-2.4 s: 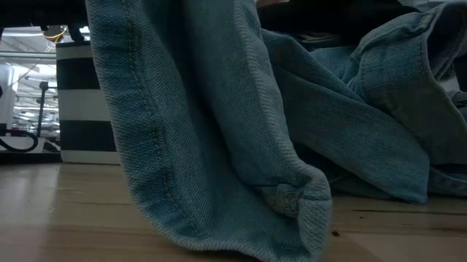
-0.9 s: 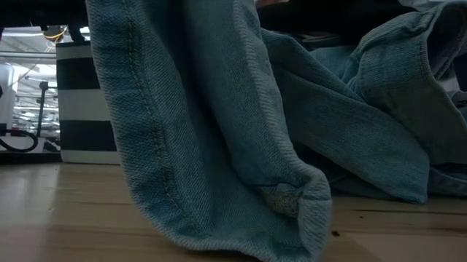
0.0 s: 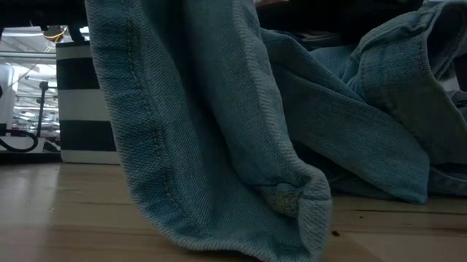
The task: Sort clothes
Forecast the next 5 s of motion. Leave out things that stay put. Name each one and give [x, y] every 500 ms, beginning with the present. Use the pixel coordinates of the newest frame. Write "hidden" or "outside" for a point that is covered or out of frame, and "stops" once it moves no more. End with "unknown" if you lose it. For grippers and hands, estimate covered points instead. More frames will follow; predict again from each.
black and white striped bin: [135, 102] [135, 102] [135, 102] [135, 102] [135, 102] [136, 102] [143, 102] [149, 102] stops

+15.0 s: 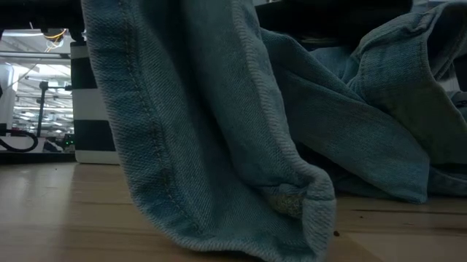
black garment: [333, 19] [333, 19] [333, 19] [333, 19] [333, 19] [333, 19] [333, 19] [332, 19] [328, 21] [325, 25] [325, 28]

